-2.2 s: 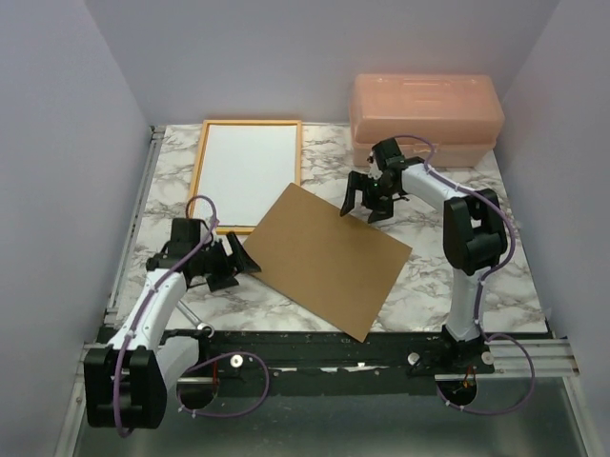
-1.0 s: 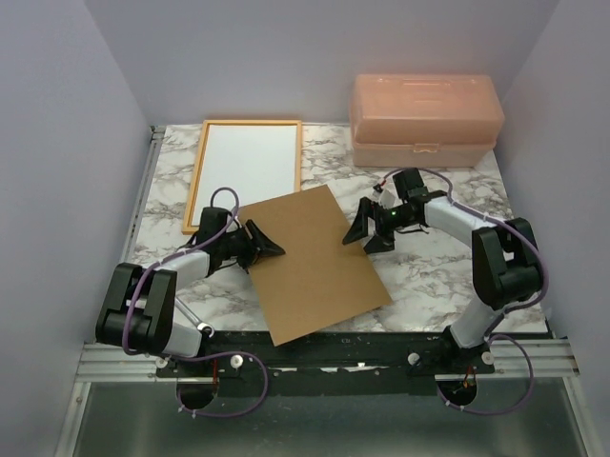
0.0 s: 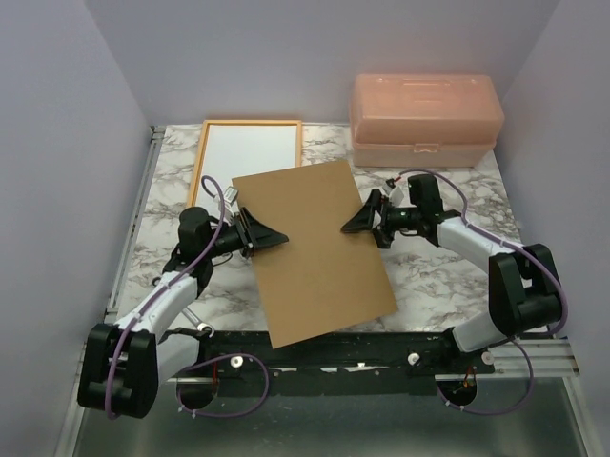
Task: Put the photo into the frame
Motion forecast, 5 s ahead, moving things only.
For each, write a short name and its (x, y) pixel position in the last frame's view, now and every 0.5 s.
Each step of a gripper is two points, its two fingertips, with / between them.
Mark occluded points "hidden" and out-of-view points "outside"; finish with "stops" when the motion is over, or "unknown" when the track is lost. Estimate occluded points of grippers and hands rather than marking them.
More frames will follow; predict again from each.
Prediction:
brown backing board: (313, 249) (315, 252) (315, 249) (315, 248) (314, 243) (327, 230) (353, 224) (353, 222) (341, 222) (327, 220) (310, 216)
robot's left gripper: (284, 240)/(286, 235) (285, 243)/(287, 239) (283, 240)/(284, 236) (282, 239)/(283, 236) (277, 246)/(285, 237) (238, 265)/(262, 251) (231, 265)/(258, 252) (243, 264)/(269, 252) (251, 257)/(277, 246) (259, 246)/(284, 235) (276, 214)/(294, 202)
robot's right gripper: (344, 228)/(356, 242) (347, 217)/(354, 230) (346, 220)/(345, 230) (346, 222)/(346, 223) (340, 217)/(340, 217) (356, 185)/(357, 186) (377, 188)/(378, 189) (366, 193)/(367, 193) (348, 182)/(363, 189) (320, 171)/(334, 180) (302, 172)/(310, 183)

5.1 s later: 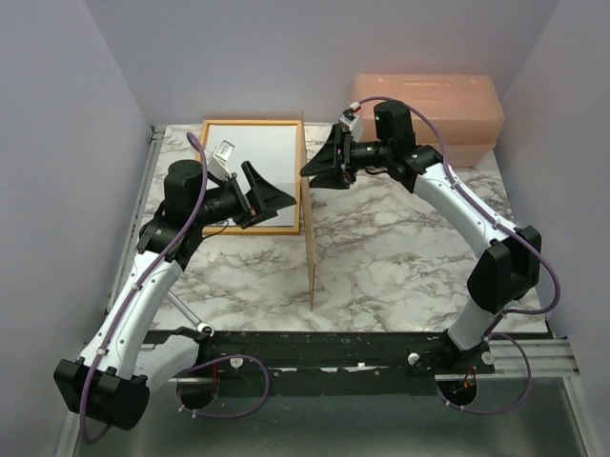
brown backing board: (308, 215) (296, 218) (288, 224) (287, 228) (251, 198) (214, 168) (211, 171) (220, 190) (235, 206) (251, 219) (266, 227)
wooden picture frame with white photo: (247, 175) (247, 175) (247, 175) (247, 175) (247, 175) (247, 175) (248, 175) (263, 191) (287, 220) (303, 239) (303, 239)
robot's left gripper: (276, 210)/(294, 198) (274, 199)/(296, 187) (272, 206)/(281, 202) (263, 211)/(264, 211) (207, 203)/(208, 202) (184, 192)/(185, 191) (185, 194)/(186, 193) (193, 203)/(194, 203) (203, 214)/(204, 213) (217, 223)/(218, 222) (230, 231)/(231, 231)
robot's right gripper: (301, 174)/(309, 185) (294, 174)/(298, 188) (307, 182)/(316, 195) (317, 193)/(338, 203) (323, 206)/(347, 214) (297, 220)/(318, 224) (296, 218)/(302, 219) (314, 231)/(317, 231) (350, 269)/(352, 269) (360, 284)/(371, 284) (353, 253)/(371, 260)

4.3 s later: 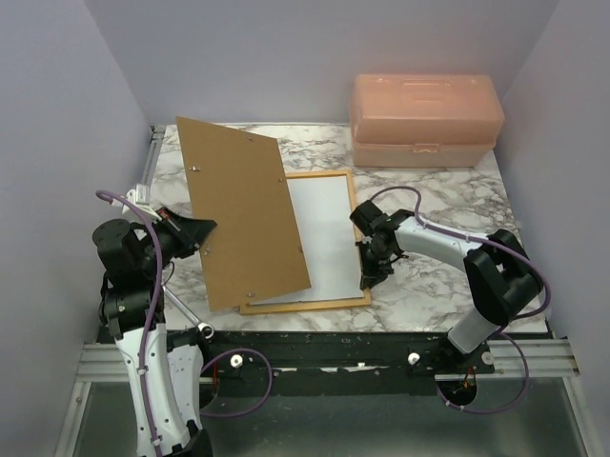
brown backing board: (245, 216) (260, 224) (275, 231) (293, 235) (296, 230) (305, 231) (305, 233) stops
robot's left gripper: (212, 220)/(213, 219) (226, 229)/(227, 228) (236, 229)/(236, 229) (252, 226)/(253, 225) (259, 223)/(260, 222) (269, 224)/(269, 223) (263, 237)/(277, 225) (259, 247)/(283, 237) (246, 252)/(279, 247) (240, 253)/(273, 250) (235, 277)/(267, 270)
robot's right gripper: (364, 286)/(367, 286) (344, 264)/(364, 267) (361, 250)/(376, 259) (361, 257)/(371, 264) (361, 261)/(367, 265) (361, 262)/(366, 266) (361, 262)/(366, 266) (362, 262)/(366, 266) (362, 262)/(367, 266) (363, 261)/(371, 266) (358, 257)/(375, 264)

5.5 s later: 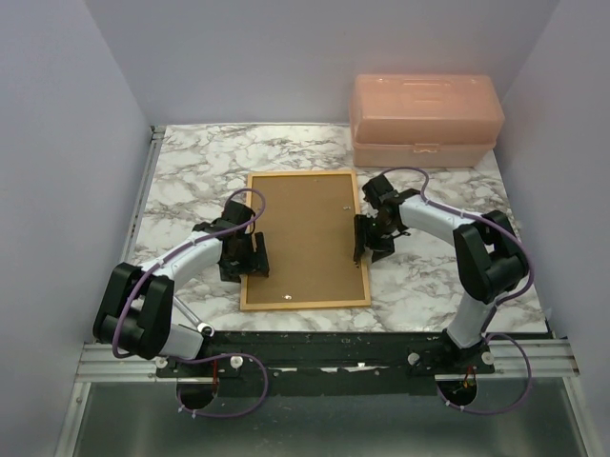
brown backing board: (305, 237) (307, 236) (316, 239) (324, 242) (327, 243) stops
wooden picture frame with white photo: (305, 238) (307, 236) (316, 239) (324, 242) (327, 243) stops
robot's left gripper: (242, 280)/(267, 273) (248, 279)/(269, 274) (249, 279)/(269, 274) (261, 283)/(280, 279) (265, 287)/(294, 281) (265, 275)/(287, 271) (270, 272)/(277, 271) (271, 271)/(277, 270) (261, 269)/(286, 263) (260, 276)/(285, 270) (261, 277)/(285, 272)
robot's right gripper: (355, 259)/(372, 260) (353, 262)/(371, 262) (368, 262)/(369, 262) (381, 266)/(382, 266) (377, 266)/(404, 268) (370, 267)/(396, 270) (367, 267)/(393, 270) (368, 264)/(394, 268) (370, 224)/(399, 233) (364, 209)/(391, 216) (369, 209)/(384, 213)

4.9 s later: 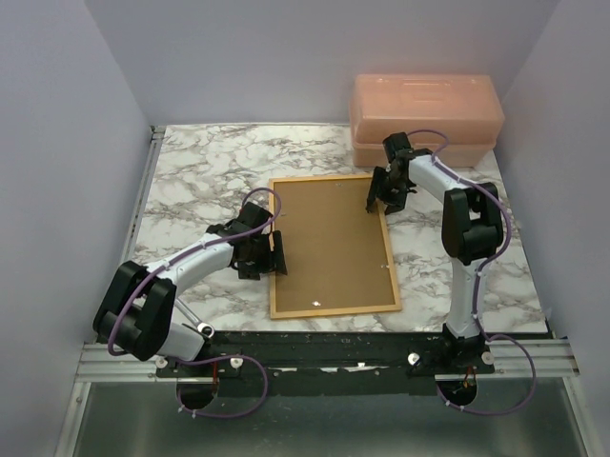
brown backing board: (330, 243) (328, 245) (327, 247) (327, 248) (332, 250) (336, 260) (339, 267) stops
wooden picture frame with white photo: (330, 243) (328, 245) (327, 247) (327, 248) (332, 250) (336, 260) (339, 267) stops
robot's left gripper: (261, 277)/(285, 271) (261, 277)/(285, 272) (264, 278)/(286, 273) (266, 278)/(286, 274) (271, 281)/(285, 277) (275, 299)/(298, 294) (272, 265)/(296, 258) (274, 239)/(295, 235) (277, 237)/(293, 235) (282, 234)/(285, 233) (276, 233)/(292, 231)
robot's right gripper: (368, 208)/(385, 213) (374, 213)/(383, 216) (368, 218)/(385, 222) (379, 221)/(383, 222) (385, 225)/(389, 226) (392, 240)/(398, 241) (384, 235)/(402, 238) stops

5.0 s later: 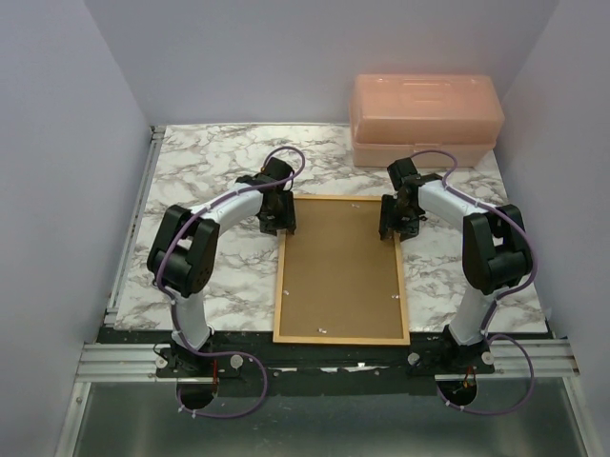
brown backing board: (340, 266) (340, 266) (337, 265) (322, 265) (314, 266) (314, 266) (315, 263) (320, 251) stops
wooden picture frame with white photo: (340, 266) (340, 266) (337, 265) (322, 265) (314, 266) (314, 266) (315, 263) (320, 251) stops
robot's left gripper: (276, 233)/(291, 231) (282, 231)/(291, 230) (283, 231)/(285, 230) (254, 248)/(277, 240) (254, 268)/(275, 259) (243, 271)/(265, 262) (259, 284)/(262, 283) (269, 275)/(270, 273) (273, 278)/(284, 267) (267, 266)/(280, 253) (246, 250)/(263, 238)
robot's right gripper: (382, 237)/(399, 239) (382, 237)/(400, 239) (381, 237)/(398, 239) (347, 220)/(364, 221) (339, 207)/(364, 209) (359, 229)/(386, 232) (370, 255)/(401, 261) (370, 258)/(401, 267) (362, 276)/(387, 289) (368, 286)/(383, 293) (380, 261)/(381, 261)

